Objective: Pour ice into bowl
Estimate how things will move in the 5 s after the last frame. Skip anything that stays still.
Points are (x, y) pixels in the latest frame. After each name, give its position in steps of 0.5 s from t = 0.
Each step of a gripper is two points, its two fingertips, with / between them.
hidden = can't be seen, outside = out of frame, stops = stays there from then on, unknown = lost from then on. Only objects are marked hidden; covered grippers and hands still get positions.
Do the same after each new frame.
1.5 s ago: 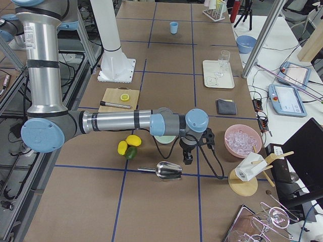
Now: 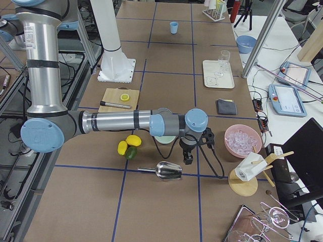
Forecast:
pale green bowl: (165, 136) (165, 136) (165, 136) (165, 136) (167, 133) (169, 130) (172, 123) (177, 94) (175, 69) (172, 59) (169, 59)
robot's left gripper: outside outside outside outside outside outside outside outside outside/(187, 2) (189, 2)/(186, 5) (186, 4)/(182, 8)
robot's right gripper: (182, 144)/(185, 160) (181, 141)/(185, 157) (177, 133)/(180, 148) (171, 134)/(171, 148) (164, 137)/(165, 151) (163, 141)/(163, 150) (170, 130)/(170, 131) (175, 99)/(175, 99) (171, 71)/(170, 71) (166, 63)/(166, 63) (163, 62)/(163, 63)

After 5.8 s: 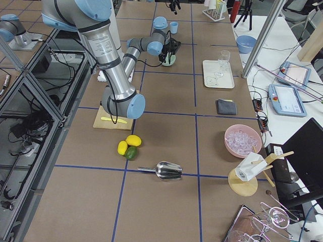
robot's left gripper: (179, 9)/(176, 14) (175, 16)/(172, 22) (172, 14)/(170, 19) (170, 16)/(169, 21) (169, 18)/(168, 23) (169, 23)/(168, 28) (170, 26)/(169, 31) (173, 23)/(173, 29) (175, 25)/(175, 30) (177, 25)/(177, 31) (178, 26)/(178, 30)
robot's right gripper: (171, 53)/(165, 62) (173, 57)/(166, 66) stops

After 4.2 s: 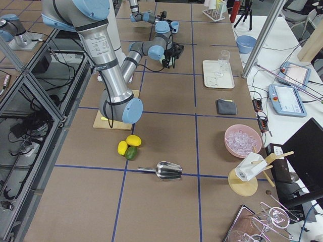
robot's left gripper: (176, 24)/(176, 30) (177, 25)/(177, 31) (179, 26)/(178, 30) (181, 26)/(180, 31) (184, 28)/(182, 33) (184, 29)/(181, 36) (180, 36)/(177, 44) (179, 39)/(175, 46) (177, 43)/(174, 48) (174, 44)/(172, 47) (173, 45)/(171, 47)
robot's right gripper: (174, 58)/(168, 68) (174, 58)/(168, 67) (174, 58)/(168, 67) (175, 58)/(169, 67) (177, 58)/(171, 68) (179, 61)/(172, 71) (181, 65)/(174, 75) (182, 68)/(175, 78) (183, 70)/(176, 80) (183, 74)/(176, 83) (183, 77)/(176, 86)

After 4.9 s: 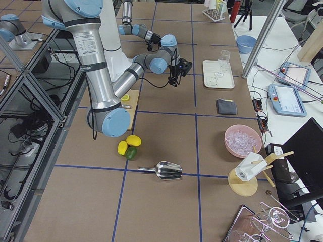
light blue cup: hidden hidden hidden (168, 37) (168, 34) (169, 33) (169, 32) (169, 31) (170, 30) (171, 29) (172, 27)
robot's left gripper: (173, 45)/(171, 47) (173, 43)/(171, 46) (173, 39)/(170, 44) (173, 33)/(170, 40) (173, 31)/(170, 38) (173, 30)/(171, 37) (172, 31)/(171, 36) (172, 30)/(171, 35) (172, 30)/(171, 35) (173, 29)/(173, 33) (175, 27)/(175, 32)

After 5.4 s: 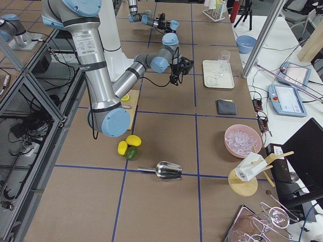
robot's left gripper: (175, 27)/(175, 31) (177, 26)/(177, 30) (177, 27)/(177, 31) (176, 26)/(177, 31) (176, 24)/(176, 31) (173, 23)/(171, 30) (167, 26)/(162, 31) (168, 20)/(161, 26) (179, 8)/(172, 14) (187, 3)/(179, 9) (187, 2)/(180, 8)
robot's right gripper: (184, 75)/(177, 85) (184, 75)/(177, 85) (184, 74)/(177, 84) (184, 73)/(177, 83) (184, 73)/(177, 83) (183, 71)/(177, 81) (183, 70)/(176, 80) (182, 69)/(175, 79) (172, 60)/(166, 70) (168, 56)/(163, 65) (171, 59)/(166, 68)

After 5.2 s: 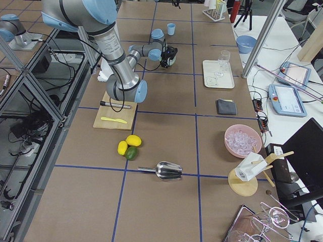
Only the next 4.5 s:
pale green bowl: (169, 59) (171, 55) (174, 58) (176, 77) (173, 106) (170, 122) (169, 126) (168, 129) stops
robot's left gripper: (187, 2)/(180, 8) (187, 1)/(180, 8) (187, 1)/(180, 8) (187, 1)/(180, 8) (187, 2)/(179, 8) (187, 2)/(179, 8) (186, 2)/(179, 8) (186, 3)/(179, 9) outside/(184, 3) outside
robot's right gripper: (171, 60)/(166, 68) (168, 61)/(166, 64) (168, 62)/(167, 63) (171, 83)/(171, 83) (169, 113)/(169, 114) (167, 133)/(167, 133) (167, 132)/(166, 137) (175, 132)/(172, 147) (189, 143)/(189, 161) (189, 148)/(191, 166)

